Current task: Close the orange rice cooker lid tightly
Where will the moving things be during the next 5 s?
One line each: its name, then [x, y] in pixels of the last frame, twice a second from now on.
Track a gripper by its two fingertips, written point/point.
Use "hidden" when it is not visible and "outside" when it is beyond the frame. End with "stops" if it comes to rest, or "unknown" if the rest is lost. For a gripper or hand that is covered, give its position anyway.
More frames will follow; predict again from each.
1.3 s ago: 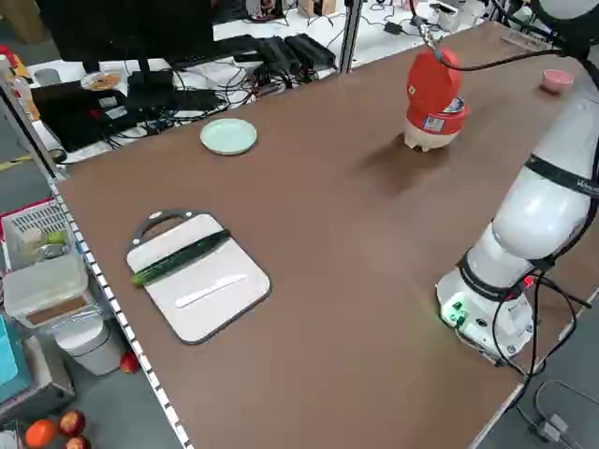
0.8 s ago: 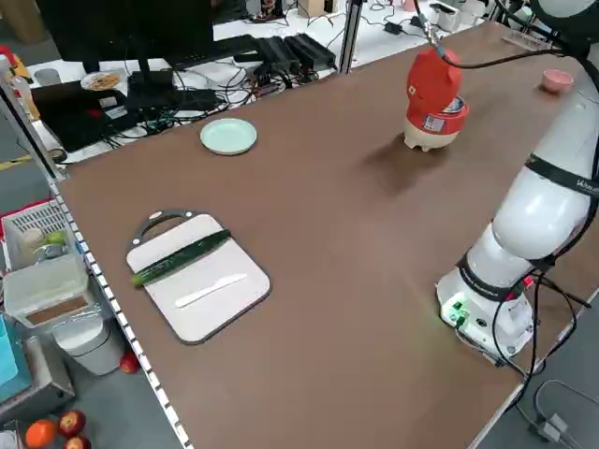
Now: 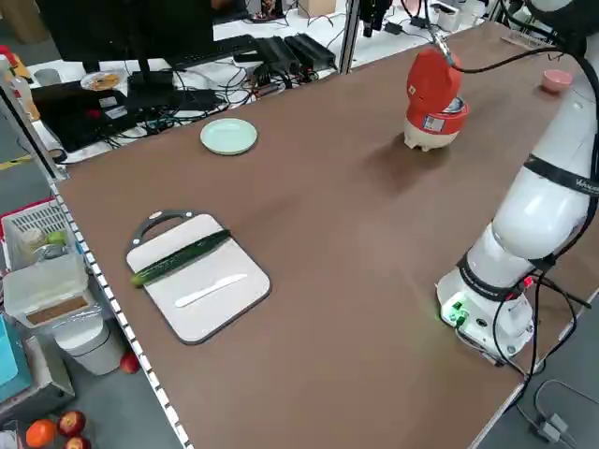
orange rice cooker: [435, 103] [436, 103] [436, 104] [436, 105] [437, 109] [437, 113] stops
left gripper: [367, 37]/[377, 30] [392, 46]/[400, 41] [418, 55]/[423, 51] [438, 63]/[441, 62] [440, 72]/[442, 70] [441, 81]/[444, 79] [427, 70]/[430, 68] [390, 29]/[393, 27] [362, 27]/[365, 25] [334, 24]/[337, 23] [323, 22]/[326, 21]
right gripper: outside outside outside [471, 43]/[491, 53] [465, 64]/[480, 73] [459, 85]/[469, 93] [455, 98]/[461, 104] [454, 99]/[459, 104] [454, 102]/[459, 106] [455, 105]/[459, 108] [455, 107]/[458, 110]

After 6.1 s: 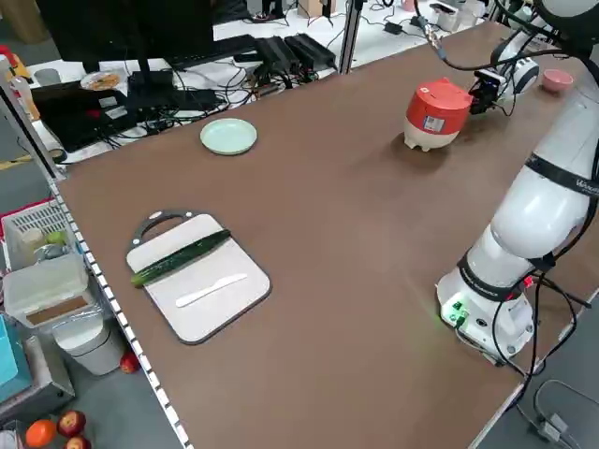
right gripper: [454, 110]/[458, 113] [453, 110]/[457, 113] [452, 110]/[456, 113] [451, 107]/[458, 114] [449, 98]/[463, 112] [444, 87]/[463, 103] [450, 79]/[468, 92] [457, 72]/[473, 80] [465, 64]/[477, 68] [475, 57]/[478, 59] [482, 24]/[484, 25]

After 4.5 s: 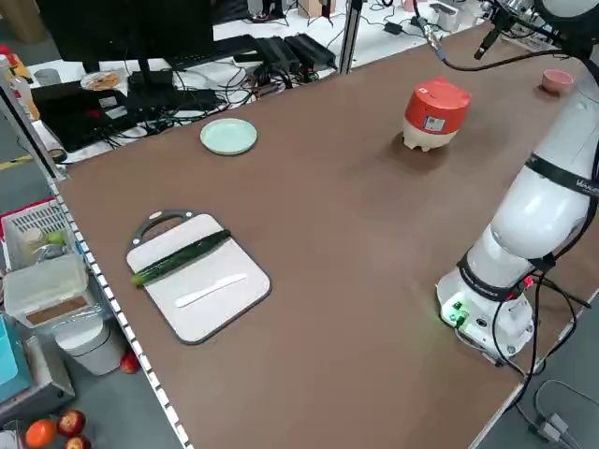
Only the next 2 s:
right gripper: [475, 57]/[478, 59] [482, 24]/[484, 25] outside outside outside

